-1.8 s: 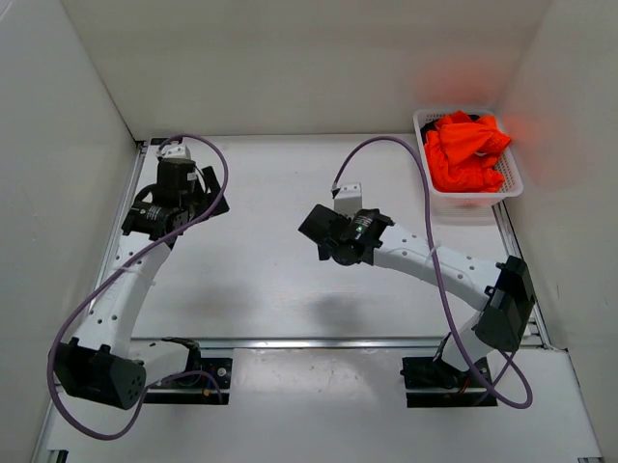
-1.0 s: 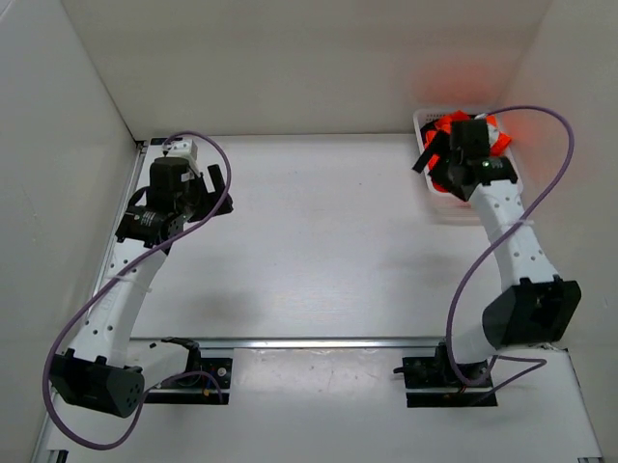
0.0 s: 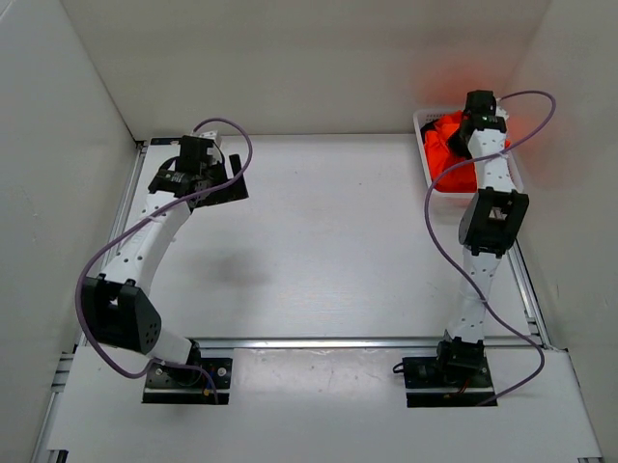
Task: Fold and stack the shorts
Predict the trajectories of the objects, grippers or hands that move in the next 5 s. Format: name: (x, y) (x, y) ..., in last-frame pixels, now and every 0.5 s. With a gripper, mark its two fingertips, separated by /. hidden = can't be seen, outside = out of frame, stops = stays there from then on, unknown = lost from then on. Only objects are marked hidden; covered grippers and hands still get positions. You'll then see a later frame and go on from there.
orange shorts: (463, 153) (404, 147) (351, 188) (320, 236) (320, 236) (318, 227) (311, 180) (311, 188) (312, 218) (312, 218) (311, 202)
robot's left gripper: (215, 199)/(246, 193) (202, 187)/(234, 178) (201, 203)/(230, 192) (240, 250)/(269, 241) (254, 259)/(263, 256) (258, 253)/(258, 253) (231, 128)/(231, 128) (223, 249)/(244, 238) (213, 239)/(238, 225) (210, 235)/(226, 225) (222, 212)/(222, 212)
robot's right gripper: (454, 152)/(454, 152) (450, 50)/(450, 50) (370, 176)/(385, 182) (368, 241)/(391, 253) (349, 250)/(364, 270) (358, 251)/(358, 251) (372, 133)/(372, 133) (372, 258)/(379, 262) (373, 264)/(392, 280) (352, 277)/(368, 293) (363, 222)/(363, 222)

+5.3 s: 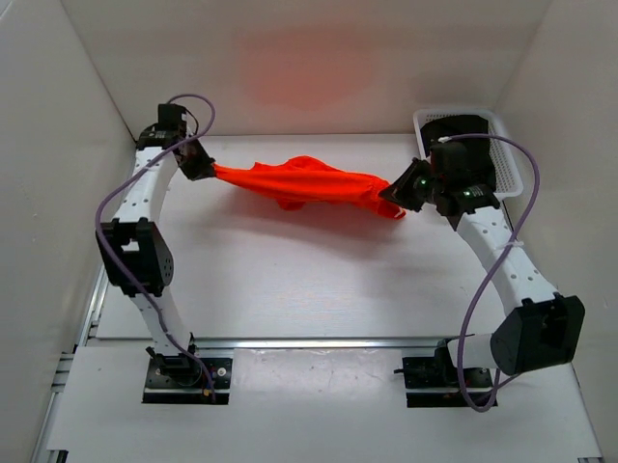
orange shorts: (314, 184) (315, 225) (316, 239) (317, 253) (317, 254) (316, 252) (295, 238) (293, 231) stops
robot's left gripper: (214, 174)/(214, 174) (210, 247)/(216, 243) (215, 216)/(233, 207) (260, 176)/(277, 171) (266, 195)/(288, 192) (270, 191)/(270, 191) (240, 134)/(240, 134) (215, 164)/(241, 154) (227, 172)/(235, 168) (242, 181)/(243, 180) (241, 184)/(245, 182)
robot's right gripper: (381, 194)/(381, 194) (390, 263)/(391, 263) (409, 275)/(409, 275) (404, 221)/(422, 230) (393, 214)/(413, 220) (401, 213)/(401, 213) (386, 187)/(386, 187) (376, 174)/(396, 179) (379, 213)/(383, 214) stops

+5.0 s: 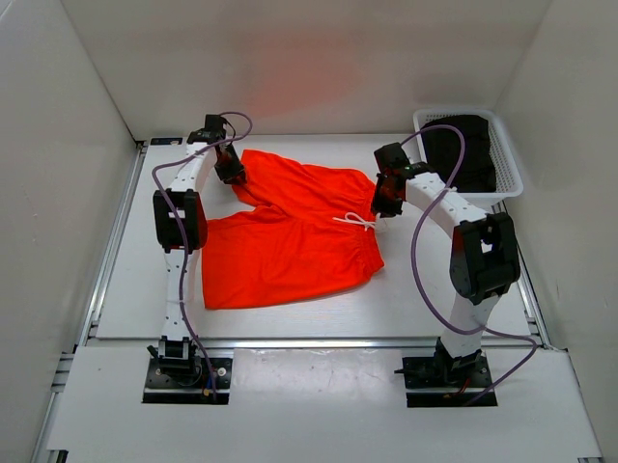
robot's left gripper: (240, 184)/(245, 181) (239, 185)/(239, 185) (229, 174)/(229, 174) (220, 200)/(240, 192) (225, 186)/(230, 185) (220, 192)/(226, 190) (225, 187)/(225, 187) (222, 185)/(229, 182) (220, 193)/(231, 188) (226, 187)/(227, 186) (218, 189)/(234, 183)

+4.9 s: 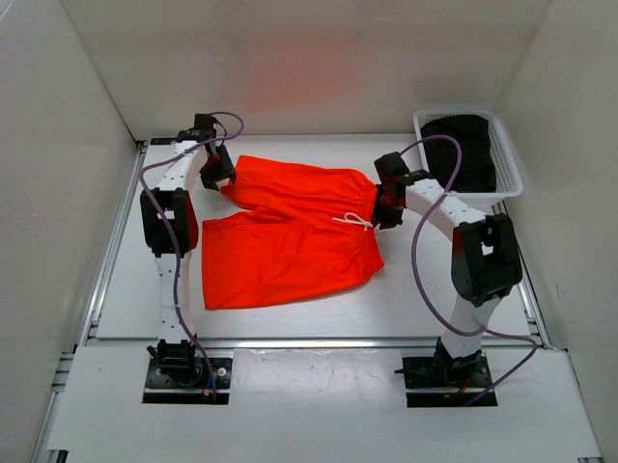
robot's left gripper: (219, 189)/(234, 183) (225, 194)/(233, 191) (230, 187)/(234, 185) (237, 180)/(237, 180) (236, 183)/(258, 172) (225, 176)/(248, 165) (224, 187)/(224, 187) (231, 188)/(243, 182) (241, 185)/(242, 185) (236, 189)/(236, 189) (220, 195)/(220, 195)

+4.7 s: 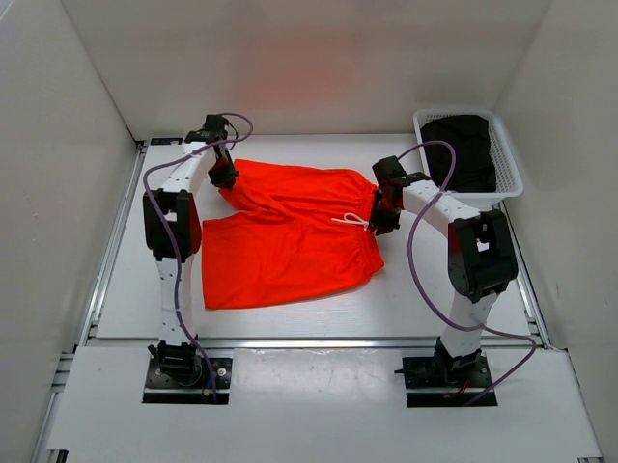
orange shorts: (291, 232) (289, 233) (288, 233) (288, 233) (288, 233) (288, 231) (298, 234) (308, 236) (310, 228) (321, 221) (329, 222)
robot's left gripper: (229, 188)/(229, 188) (218, 209)/(218, 209) (183, 220)/(208, 205) (198, 287)/(223, 267) (208, 308)/(229, 283) (212, 313)/(225, 296) (215, 287)/(215, 287) (208, 269)/(208, 269) (223, 193)/(223, 193) (250, 164)/(272, 148) (236, 218)/(262, 205)
robot's right gripper: (372, 232)/(376, 233) (373, 235)/(377, 236) (368, 232)/(385, 236) (367, 268)/(385, 278) (370, 267)/(370, 267) (373, 262)/(374, 262) (378, 268)/(379, 268) (398, 292)/(398, 292) (406, 252)/(407, 253) (410, 213)/(423, 226) (402, 244)/(421, 261)

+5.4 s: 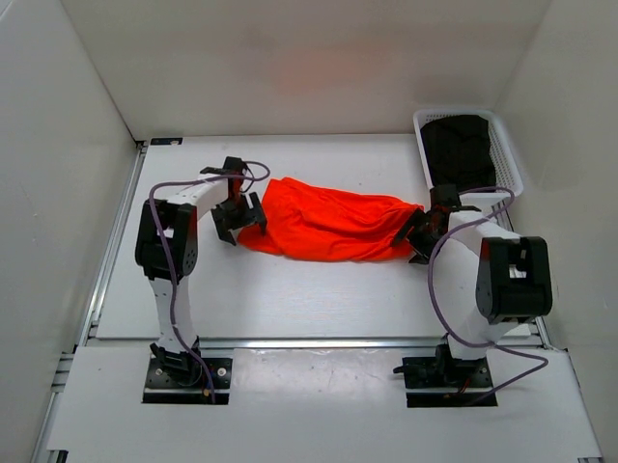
orange shorts: (329, 222) (329, 231) (321, 265) (321, 279) (321, 279) (321, 279) (321, 279) (320, 277) (319, 268) (320, 262) (320, 262)
robot's left gripper: (236, 243)/(263, 233) (254, 232)/(254, 232) (223, 277)/(237, 268) (240, 230)/(267, 220) (253, 233)/(278, 229) (258, 231)/(273, 229) (265, 234)/(268, 234) (257, 229)/(257, 229) (239, 223)/(239, 223) (224, 217)/(252, 207) (230, 226)/(260, 216)
robot's right gripper: (393, 245)/(410, 259) (398, 251)/(400, 252) (398, 299)/(406, 305) (411, 264)/(429, 277) (402, 254)/(415, 263) (407, 257)/(407, 257) (408, 257)/(408, 257) (409, 257)/(409, 257) (408, 231)/(408, 231) (406, 212)/(406, 212) (397, 224)/(397, 224)

